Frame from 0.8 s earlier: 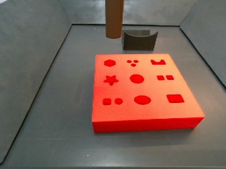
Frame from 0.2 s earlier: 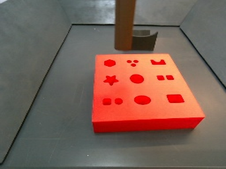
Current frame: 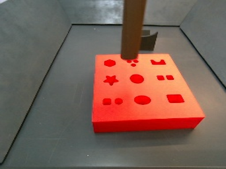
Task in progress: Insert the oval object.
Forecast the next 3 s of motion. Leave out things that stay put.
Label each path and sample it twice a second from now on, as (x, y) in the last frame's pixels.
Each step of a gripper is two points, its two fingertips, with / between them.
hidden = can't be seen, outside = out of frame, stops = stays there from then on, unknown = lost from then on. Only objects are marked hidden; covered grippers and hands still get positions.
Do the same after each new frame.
brown oval peg: (133, 22) (153, 34) (164, 46) (165, 52) (159, 58) (154, 65) (151, 69)
gripper: outside (170, 4)/(141, 4) (185, 22)/(158, 22) (183, 31)/(158, 31) (174, 37)/(150, 36) (170, 46)/(146, 44) (165, 54)/(142, 52)

